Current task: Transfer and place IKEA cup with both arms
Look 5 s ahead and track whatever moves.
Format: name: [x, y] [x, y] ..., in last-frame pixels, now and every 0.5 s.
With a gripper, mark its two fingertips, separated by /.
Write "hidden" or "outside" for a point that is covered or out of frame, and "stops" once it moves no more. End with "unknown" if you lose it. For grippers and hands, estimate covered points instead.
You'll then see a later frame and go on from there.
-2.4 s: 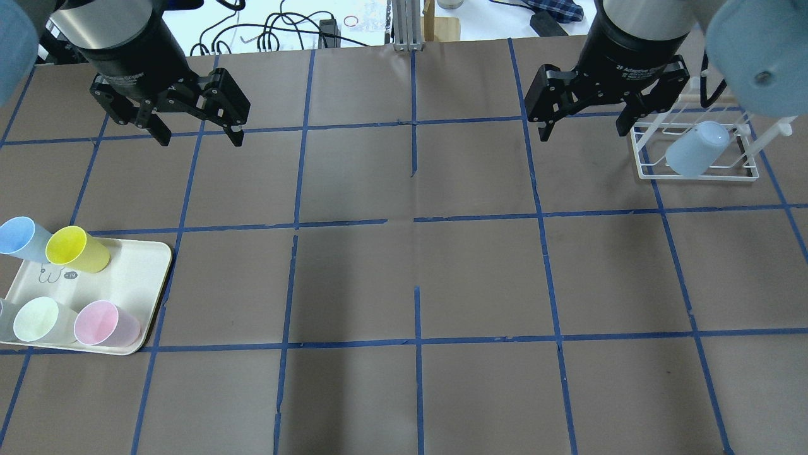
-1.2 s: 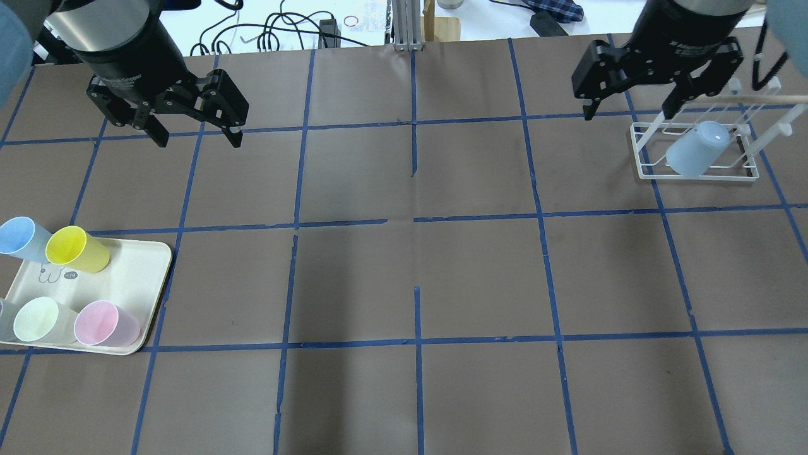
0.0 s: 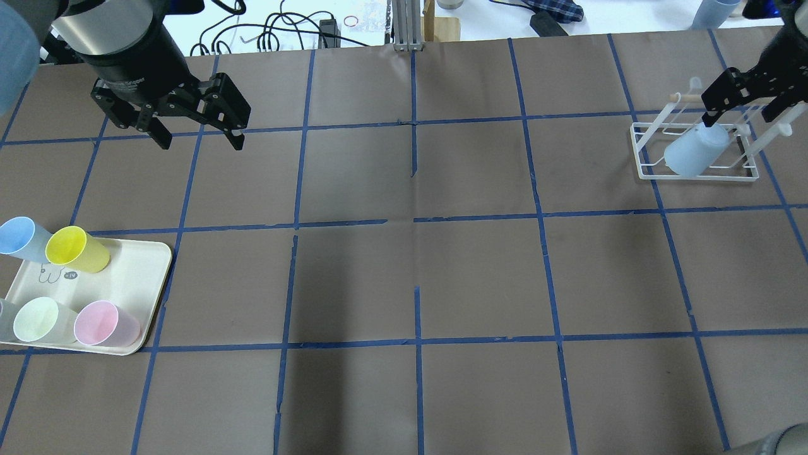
light blue cup: [697, 149] [697, 149] [697, 149] [697, 149] [697, 149] [698, 148] [701, 143] [717, 130] [702, 129] [668, 133] [588, 119]
robot's left gripper: [171, 143]/[238, 144] [173, 143]/[239, 144] [173, 143]/[239, 144] [174, 138]/[240, 139] [174, 136]/[240, 137] [172, 136]/[239, 137] [172, 136]/[238, 137] [172, 136]/[238, 137] [177, 136]/[242, 133] [187, 158]/[242, 140] [218, 181]/[255, 150]
robot's right gripper: [708, 120]/[764, 116] [694, 133]/[745, 129] [684, 140]/[732, 136] [681, 142]/[728, 138] [679, 143]/[725, 139] [683, 145]/[716, 142] [689, 136]/[723, 133] [703, 120]/[740, 117] [700, 116]/[738, 116] [646, 119]/[676, 130] [592, 100]/[612, 124]

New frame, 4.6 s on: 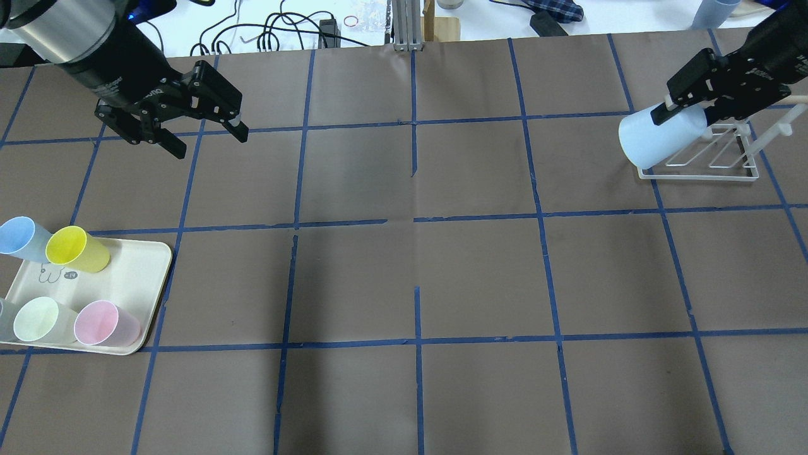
light blue cup: [663, 134] [576, 117] [527, 115] [482, 114] [453, 117] [439, 126] stops
robot's left gripper: [187, 162]/[241, 142] [230, 183]/[264, 149] [312, 176]/[323, 125] [374, 188]/[379, 134] [402, 178]/[402, 120] [418, 182]/[413, 126] [424, 185]/[417, 128] [429, 179]/[424, 136] [431, 169]/[428, 140] [431, 163]/[428, 136] [431, 151]/[431, 149]
robot's right gripper: [638, 117]/[667, 131] [581, 97]/[600, 122] [519, 82]/[531, 116] [474, 71]/[484, 111] [460, 92]/[471, 131] [446, 102]/[458, 139] stops

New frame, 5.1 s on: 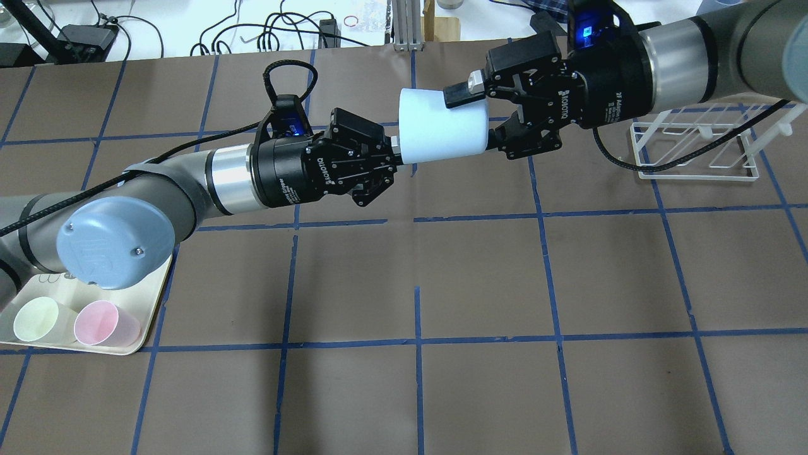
light blue cup: [443, 125] [441, 124] [433, 130] [373, 168] [313, 204] [258, 231] [157, 229] [139, 233] [130, 237] [133, 244] [139, 253]
robot's left gripper: [431, 151]/[431, 149] [429, 149]/[429, 147] [422, 154]/[422, 152] [376, 170]/[376, 169] [291, 212]/[292, 211] [215, 228]/[216, 228] [138, 219]/[139, 219] [113, 212]/[114, 213] [116, 223]/[117, 224] [122, 231]/[122, 232] [127, 237]/[128, 238]
robot's right gripper: [444, 100]/[458, 144] [449, 88]/[466, 142] [471, 76]/[487, 130] [508, 112]/[529, 156] [548, 175]/[588, 198] [604, 200]/[659, 203] [611, 170]/[677, 159] [582, 127]/[649, 116] [564, 120]/[632, 120] [554, 131]/[623, 130] [555, 135]/[624, 135]

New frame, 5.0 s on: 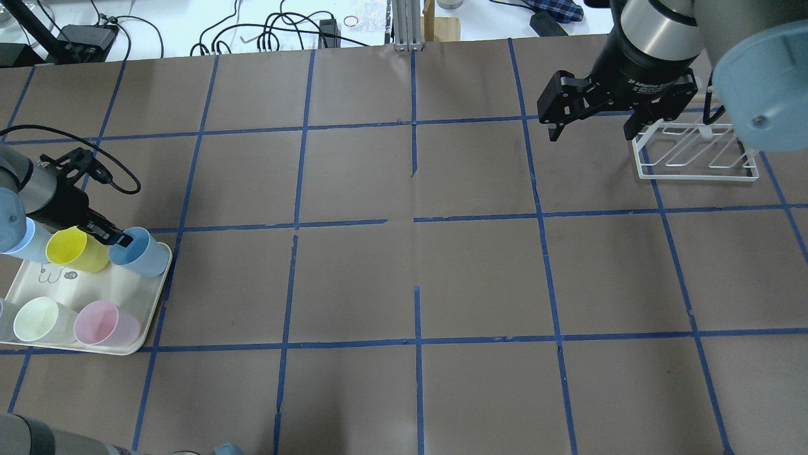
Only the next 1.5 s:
robot's left gripper: [127, 238]/[128, 238] [108, 220]/[128, 235] [103, 170]/[140, 184] [160, 132]/[214, 129]

